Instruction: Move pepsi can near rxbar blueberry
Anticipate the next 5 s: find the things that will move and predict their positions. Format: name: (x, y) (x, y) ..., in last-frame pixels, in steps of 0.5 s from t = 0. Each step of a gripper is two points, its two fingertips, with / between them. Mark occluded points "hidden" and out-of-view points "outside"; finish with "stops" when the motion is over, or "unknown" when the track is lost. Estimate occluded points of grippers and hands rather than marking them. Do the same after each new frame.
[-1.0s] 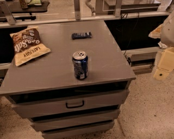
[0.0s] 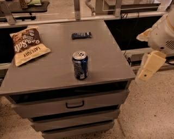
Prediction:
blue pepsi can: (80, 65) (80, 65) (80, 65) (80, 65) (80, 65) (83, 63) (89, 57) (89, 55) (89, 55) (94, 47) (98, 39)
robot gripper with yellow fingers: (139, 82)/(137, 38) (117, 82)/(117, 42) (100, 83)/(102, 47) (89, 84)/(91, 51) (79, 82)/(83, 52) (76, 71)/(82, 53) (82, 62)/(87, 47) (82, 60)/(87, 46) (82, 60)/(87, 46) (87, 51)/(92, 38) (92, 42)/(96, 31)

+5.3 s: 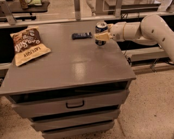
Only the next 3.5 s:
blue pepsi can: (101, 34) (101, 31) (99, 29) (98, 30) (95, 30) stops
robot gripper with yellow fingers: (95, 36)/(100, 27) (95, 32)/(100, 24) (93, 30)/(98, 23) (91, 31)/(97, 23) (88, 32)/(95, 23) (94, 35)/(104, 21) (99, 38)/(112, 19) (103, 40)/(118, 18)

